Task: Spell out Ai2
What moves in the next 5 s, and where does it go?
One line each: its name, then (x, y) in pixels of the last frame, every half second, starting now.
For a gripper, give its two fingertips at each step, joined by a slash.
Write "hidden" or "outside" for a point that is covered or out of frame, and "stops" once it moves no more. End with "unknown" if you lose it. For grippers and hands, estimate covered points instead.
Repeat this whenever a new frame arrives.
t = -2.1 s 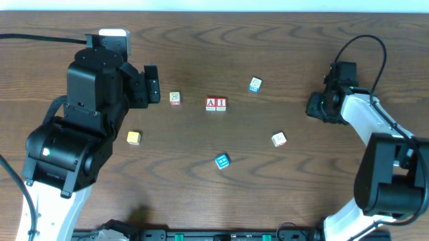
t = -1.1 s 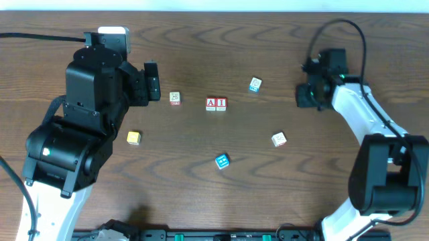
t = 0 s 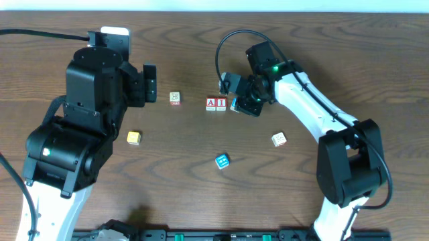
left gripper: (89, 62)/(148, 64) (87, 61)/(145, 62) (87, 61)/(145, 62) (87, 60)/(145, 61) (86, 59)/(145, 59) (86, 58)/(145, 58) (85, 56)/(144, 56) (84, 54)/(143, 53) stops
right gripper: (235, 110)/(239, 99) (233, 109)/(238, 97) (233, 109)/(237, 98) (233, 109)/(237, 98) (232, 109)/(236, 98) (232, 111)/(235, 99) (232, 112)/(234, 101) (232, 110)/(233, 98) (231, 109)/(232, 98) (233, 103)/(235, 92) (236, 94)/(239, 82)

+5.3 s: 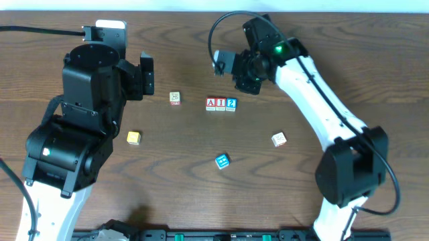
left gripper: (84, 53)/(143, 51) (92, 57)/(149, 60) (96, 61)/(151, 68) (87, 75)/(143, 80) (70, 100)/(127, 100) (74, 148)/(126, 140) (88, 156)/(136, 148) (91, 157)/(139, 150) stops
right gripper: (238, 88)/(242, 75) (244, 96)/(252, 83) (256, 106)/(303, 64) (266, 113)/(333, 64) (269, 115)/(339, 66) (269, 116)/(340, 67) (269, 116)/(340, 67) (275, 121)/(347, 75) (283, 128)/(355, 86) (291, 157)/(343, 126) (283, 179)/(319, 156)

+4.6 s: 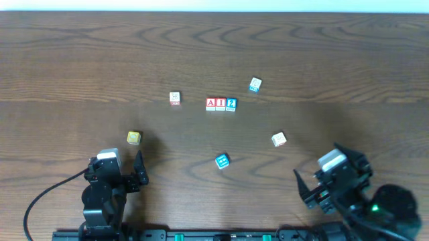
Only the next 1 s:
right gripper: (294, 169)/(334, 143) (280, 183)/(313, 161) (273, 185)/(306, 165)

